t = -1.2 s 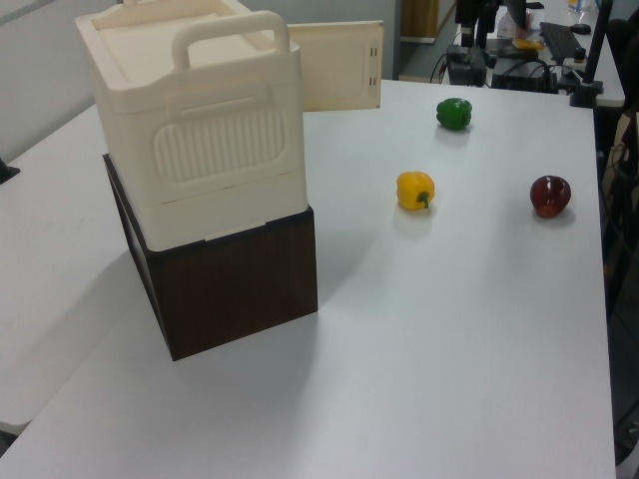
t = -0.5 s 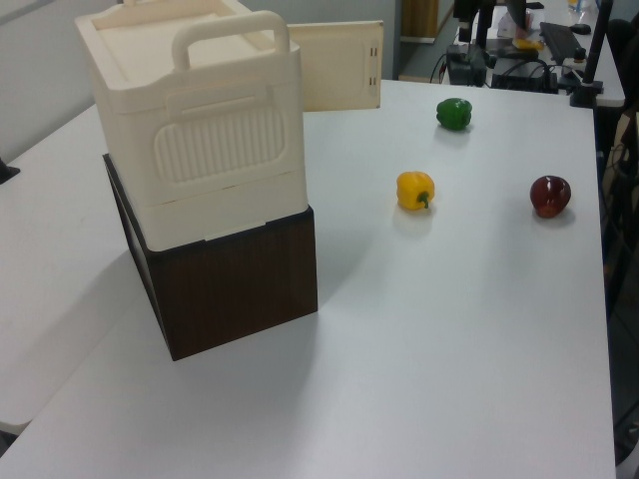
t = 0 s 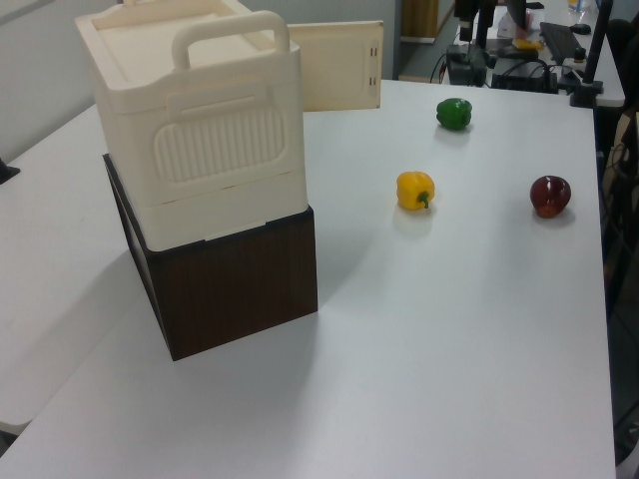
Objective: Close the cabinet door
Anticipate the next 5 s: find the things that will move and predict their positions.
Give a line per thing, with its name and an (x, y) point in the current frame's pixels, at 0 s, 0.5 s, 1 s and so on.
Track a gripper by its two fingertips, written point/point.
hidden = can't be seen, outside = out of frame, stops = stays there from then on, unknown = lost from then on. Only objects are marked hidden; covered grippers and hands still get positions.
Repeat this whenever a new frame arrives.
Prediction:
gripper: (488, 26)/(468, 40) (488, 26)/(468, 40) (488, 26)/(468, 40) (489, 26)/(469, 40) (491, 24)/(471, 38) (496, 32)/(486, 40) (493, 42)/(492, 43) (489, 44)/(489, 44) (447, 63)/(447, 63) (399, 61)/(399, 62) (363, 57)/(363, 58)

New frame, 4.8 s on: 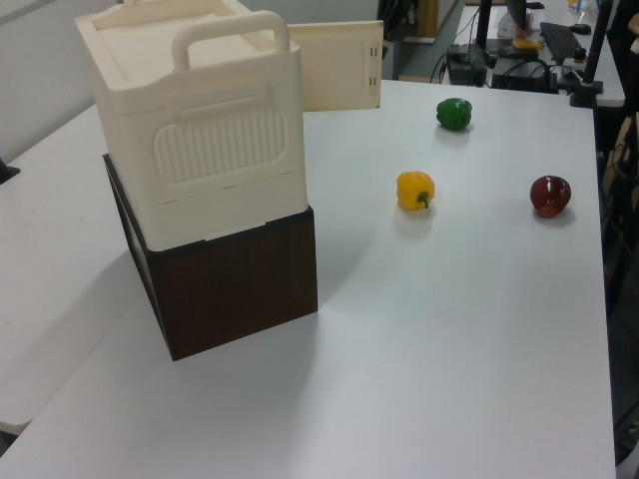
cream plastic cabinet door: (321, 67) (320, 75) (312, 84) (298, 93) (283, 98) (277, 99) stops
gripper: (379, 57)/(379, 58) (346, 68)/(346, 68) (329, 89)/(329, 89) (320, 104)/(320, 104) (300, 117)/(300, 117) (285, 131)/(286, 131) (289, 128)/(289, 128) (363, 95)/(363, 95) (440, 60)/(440, 60) (475, 40)/(474, 40) (474, 32)/(468, 36)

